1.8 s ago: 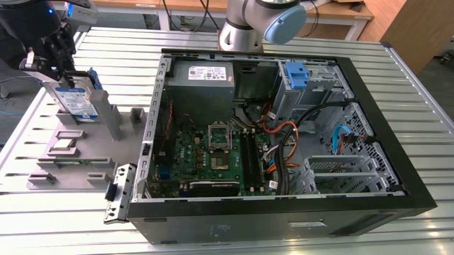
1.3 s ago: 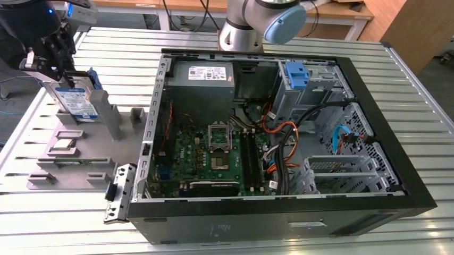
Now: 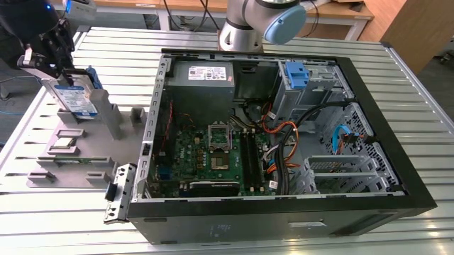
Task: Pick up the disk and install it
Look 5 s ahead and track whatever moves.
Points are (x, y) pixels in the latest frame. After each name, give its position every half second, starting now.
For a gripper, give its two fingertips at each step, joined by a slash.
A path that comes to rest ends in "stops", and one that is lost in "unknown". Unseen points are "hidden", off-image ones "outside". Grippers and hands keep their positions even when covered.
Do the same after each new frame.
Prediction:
hard disk in blue caddy: (78, 98) (78, 98) (78, 98) (77, 98) (76, 95) (76, 94) (75, 93) stops
gripper: (72, 83)/(68, 93) (72, 83)/(68, 92) (72, 83)/(68, 92) (72, 83)/(67, 92) (70, 80)/(65, 89) (69, 79)/(65, 88) (69, 79)/(64, 88) (69, 79)/(64, 88) (69, 79)/(64, 88) (69, 79)/(64, 88) (67, 76)/(62, 85)

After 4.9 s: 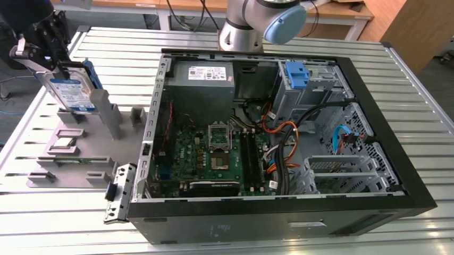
hard disk in blue caddy: (75, 91) (72, 86) (68, 78) (64, 71) (60, 63) (56, 56) (52, 49) (48, 43) (45, 37) (41, 31) (38, 27)
gripper: (68, 77)/(63, 86) (64, 71)/(59, 80) (59, 63)/(54, 72) (55, 55)/(49, 65) (50, 48)/(44, 57) (46, 40)/(39, 50) (41, 33)/(35, 43) (37, 27)/(30, 36) (32, 19)/(25, 28) (27, 11)/(19, 20) (23, 5)/(15, 14)

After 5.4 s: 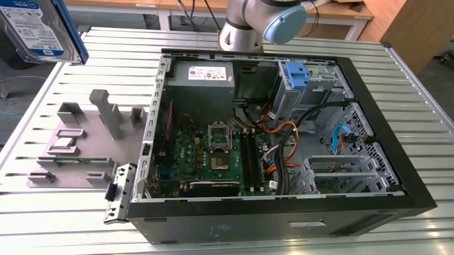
hard disk in blue caddy: (36, 23) (35, 21) (34, 20) (33, 18) (33, 18) (34, 18) (37, 18) (43, 18) (49, 19) (55, 19) (61, 19)
gripper: outside/(12, 9) outside/(10, 6) outside/(10, 6) outside/(8, 3) outside outside outside outside outside/(24, 0) outside/(32, 0) outside/(39, 0)

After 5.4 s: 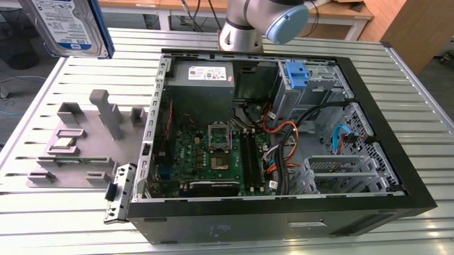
hard disk in blue caddy: (66, 19) (71, 19) (78, 19) (86, 20) (92, 20) (98, 20) (102, 21) (103, 21) (104, 21) (109, 21) (114, 21)
gripper: outside/(45, 0) outside/(50, 0) outside/(58, 0) outside/(67, 1) outside/(76, 1) outside/(83, 1) outside/(85, 1) outside/(85, 1) outside/(88, 1) outside/(93, 1) outside/(99, 1)

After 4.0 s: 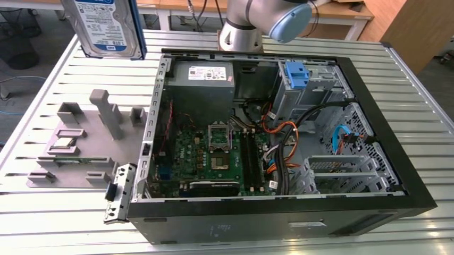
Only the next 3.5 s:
hard disk in blue caddy: (104, 21) (109, 21) (114, 21) (118, 21) (121, 21) (124, 22) (126, 22) (128, 22)
gripper: outside/(88, 1) outside/(93, 1) outside/(99, 1) outside/(103, 1) outside/(107, 2) outside/(110, 2) outside/(113, 2) outside/(116, 2)

